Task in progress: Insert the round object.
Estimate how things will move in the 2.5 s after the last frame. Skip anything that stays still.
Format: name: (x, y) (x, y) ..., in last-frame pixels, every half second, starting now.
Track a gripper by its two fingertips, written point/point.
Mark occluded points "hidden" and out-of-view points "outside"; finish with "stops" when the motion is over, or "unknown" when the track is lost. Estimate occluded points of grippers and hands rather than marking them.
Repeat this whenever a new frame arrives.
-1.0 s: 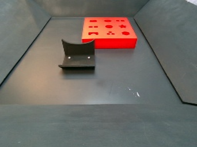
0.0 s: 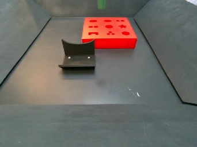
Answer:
green cylinder peg: (102, 1) (106, 7) (109, 11) (109, 13) (109, 15) (110, 18)
robot gripper: outside (101, 2)/(111, 2) (104, 7)/(113, 8) (104, 9)/(113, 10) (104, 11)/(113, 12) (105, 14)/(114, 15)

